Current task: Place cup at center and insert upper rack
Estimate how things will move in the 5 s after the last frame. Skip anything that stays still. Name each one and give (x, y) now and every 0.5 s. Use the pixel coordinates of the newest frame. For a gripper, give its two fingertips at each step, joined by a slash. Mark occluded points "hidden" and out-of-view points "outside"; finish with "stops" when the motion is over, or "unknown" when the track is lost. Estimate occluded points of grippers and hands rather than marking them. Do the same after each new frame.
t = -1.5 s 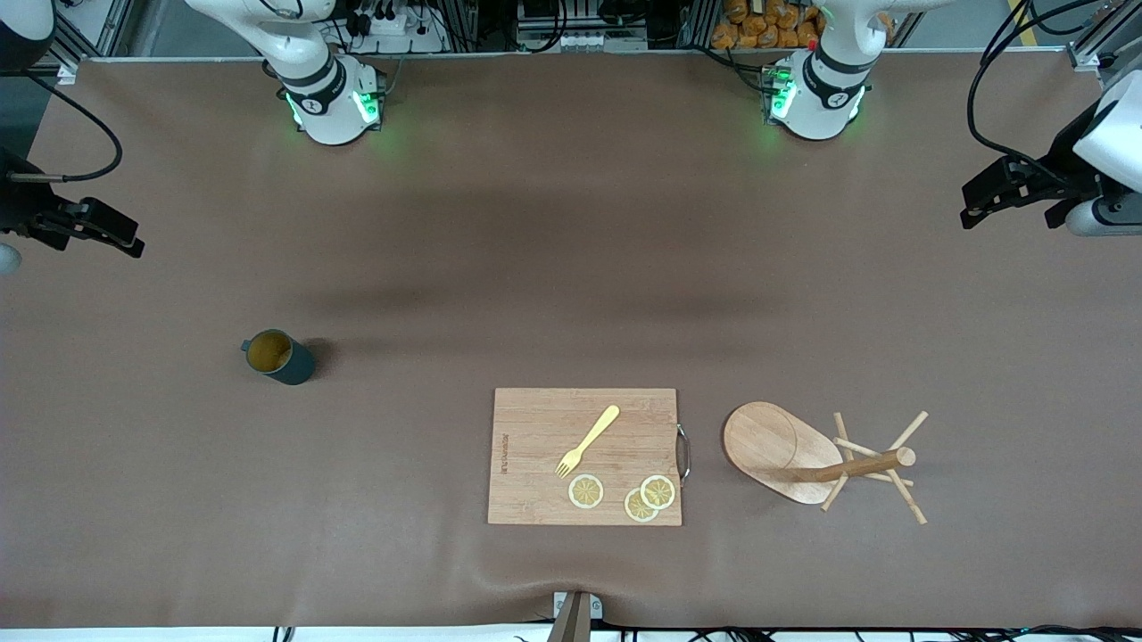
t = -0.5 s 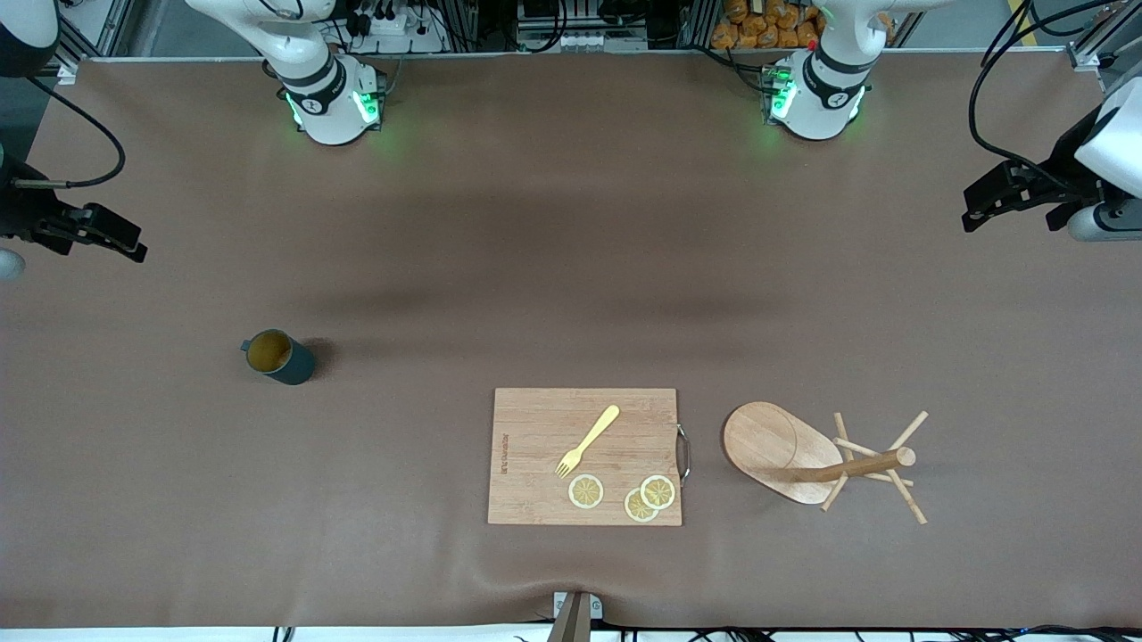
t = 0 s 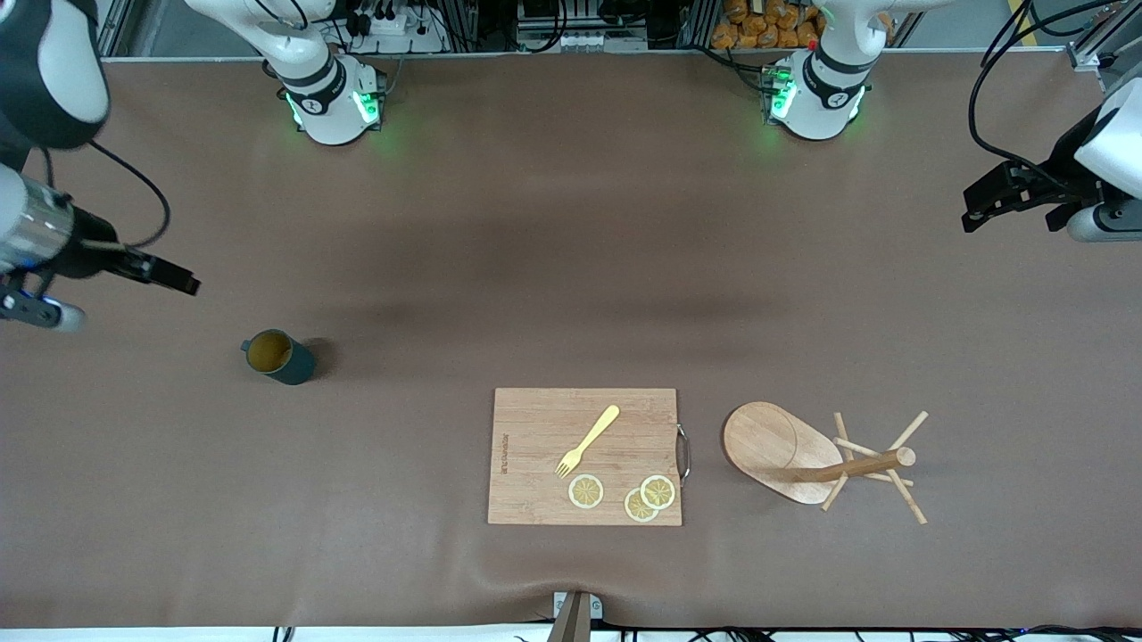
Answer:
dark teal cup: (278, 357) (279, 357) (280, 357) (280, 357) (278, 360) (295, 353) (401, 311) (502, 274) (540, 265) (550, 262) (564, 252)
robot's left gripper: (968, 227)/(1045, 225) (968, 227)/(1045, 225) (964, 232)/(1040, 230) (955, 240)/(1030, 239) (955, 240)/(1030, 239) (954, 240)/(1029, 239) (952, 241)/(1027, 240) (949, 246)/(1023, 245) stops
robot's right gripper: (141, 274)/(197, 290) (223, 312)/(268, 334) (258, 344)/(298, 366) (275, 359)/(303, 375) (285, 368)/(287, 369) (300, 363)/(302, 364) (405, 320)/(407, 322) (508, 283)/(510, 285) (546, 273)/(547, 275) (552, 274)/(553, 276) (566, 263)/(567, 265)

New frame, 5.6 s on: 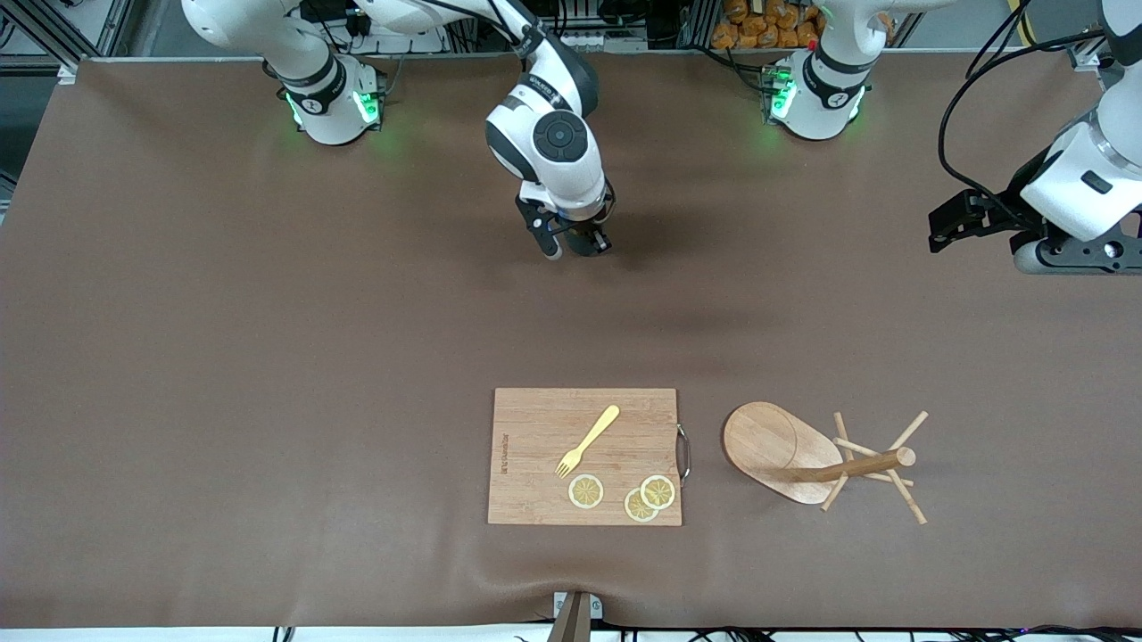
robot's left gripper: (934, 247)/(1008, 248) (939, 248)/(1014, 248) (948, 249)/(1022, 249) (923, 250)/(994, 251) (826, 261)/(892, 250) (686, 254)/(749, 235) (578, 230)/(628, 201) (537, 219)/(576, 190) (540, 205)/(574, 177) (547, 211)/(578, 183) (546, 225)/(576, 200)
robot's right gripper: (591, 237)/(592, 239) (585, 233)/(594, 250) (565, 235)/(590, 271) (443, 288)/(484, 317) (266, 282)/(324, 294) (158, 229)/(224, 236) (140, 250)/(204, 259) (138, 247)/(200, 261) (165, 239)/(226, 260) (156, 252)/(220, 268) (152, 257)/(218, 268)

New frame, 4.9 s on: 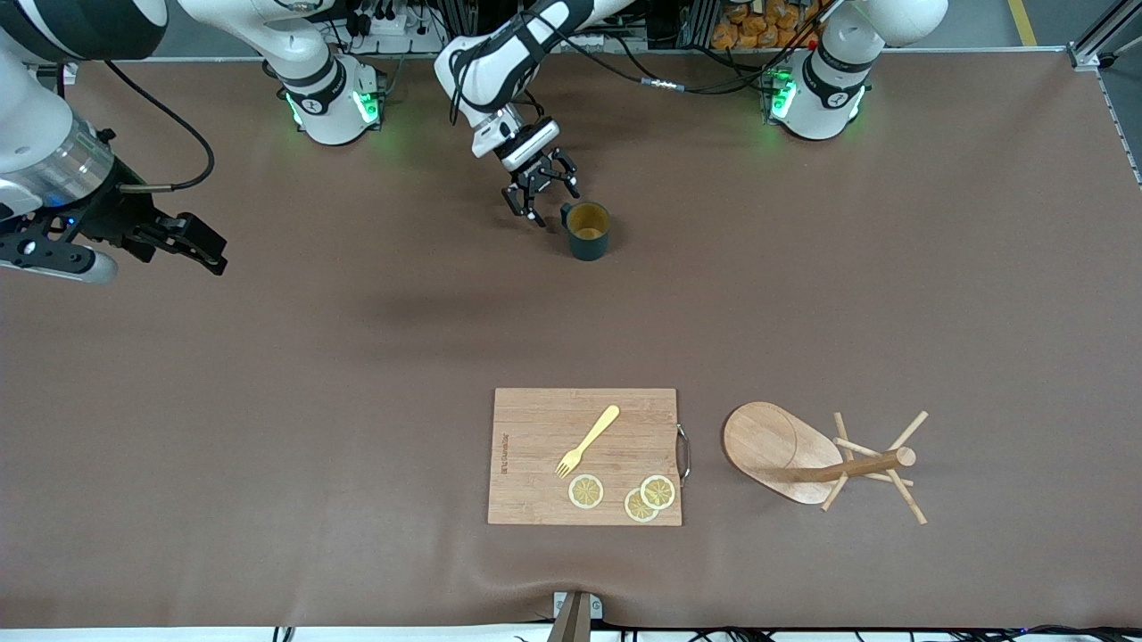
dark teal cup: (587, 230) (587, 230) (587, 231) (584, 240) (580, 249) (589, 263) (605, 283) (599, 296) (603, 288) (647, 319) (683, 343)
robot's left gripper: (545, 222)/(576, 195) (552, 226)/(576, 206) (561, 229)/(577, 215) (569, 232)/(576, 225) (557, 249)/(564, 242) (557, 247)/(564, 238) (577, 264)/(585, 254) (573, 272)/(580, 262) (588, 273)/(594, 261) (637, 301)/(641, 288) (683, 329)/(685, 314)
robot's right gripper: (153, 257)/(219, 268) (133, 260)/(198, 269) (125, 262)/(189, 269) (124, 262)/(189, 269) (132, 264)/(198, 269) stops

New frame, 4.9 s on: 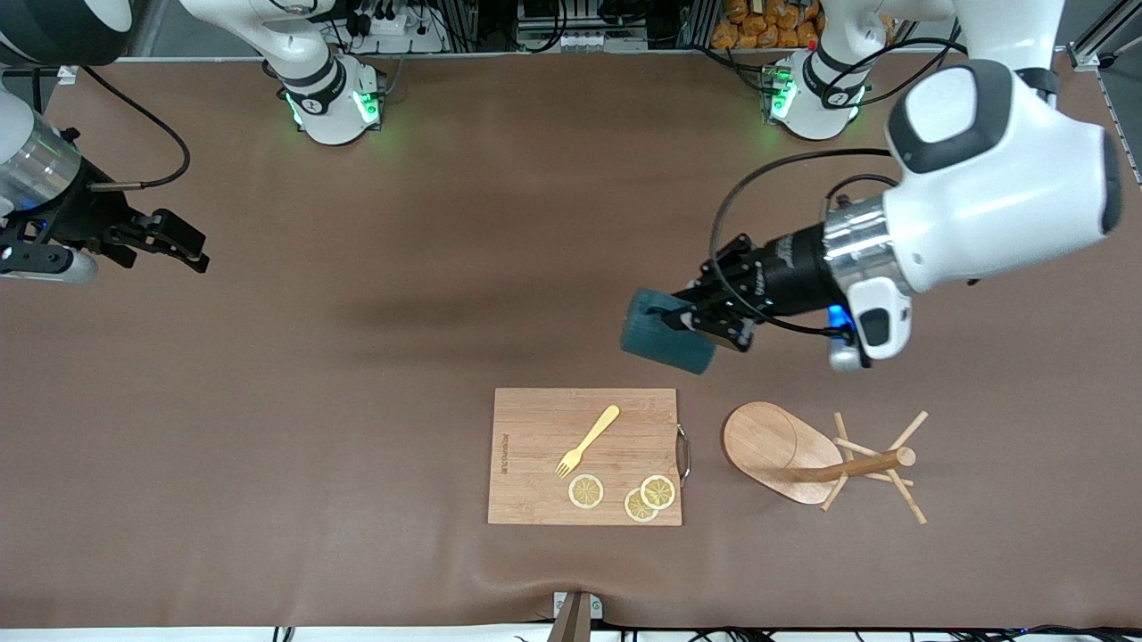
dark teal cup: (669, 332) (730, 382) (784, 427) (817, 460) (816, 454) (813, 444) (813, 446) (831, 453) stops
robot's left gripper: (666, 319)/(668, 305) (748, 366)/(746, 350) (820, 435)/(814, 418) (847, 458)/(840, 442) (839, 451)/(834, 436) (828, 434)/(826, 421) (829, 437)/(827, 425) (844, 443)/(842, 431) (862, 445)/(858, 433) (855, 450)/(851, 438) (855, 452)/(850, 440)

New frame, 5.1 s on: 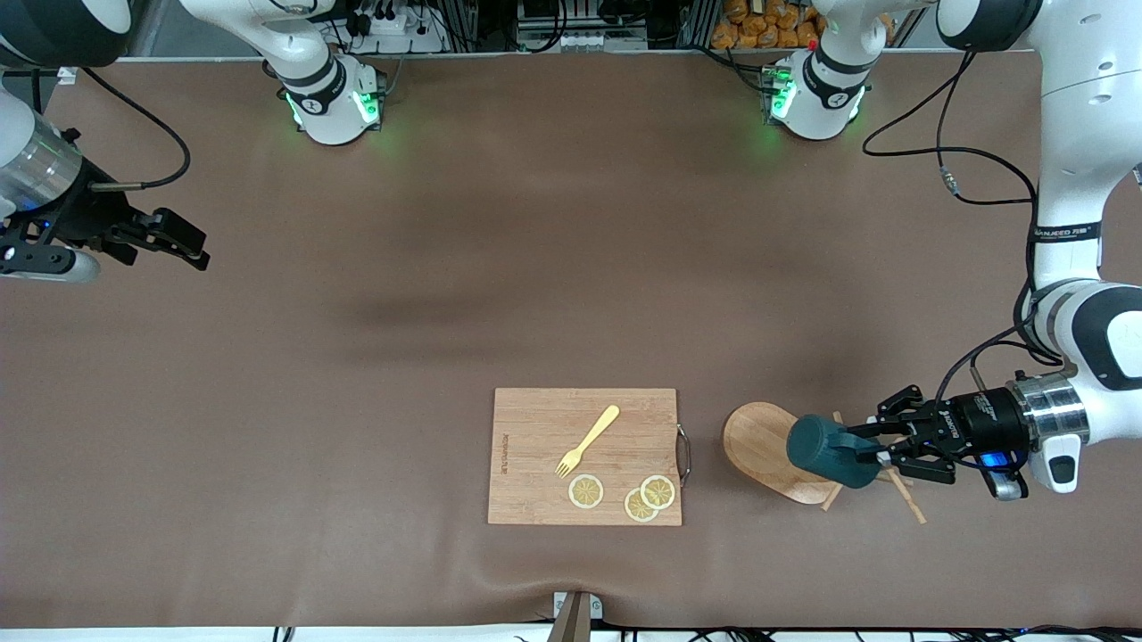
robot's left gripper: (856, 456)/(850, 436) (881, 463)/(864, 408) (883, 413)/(881, 364) (872, 362)/(890, 320) (853, 335)/(897, 301) (887, 310)/(945, 285) (930, 262)/(1003, 255) (944, 224)/(1019, 220) (946, 228)/(1020, 224) (943, 216)/(1018, 212) (949, 213)/(1024, 208)

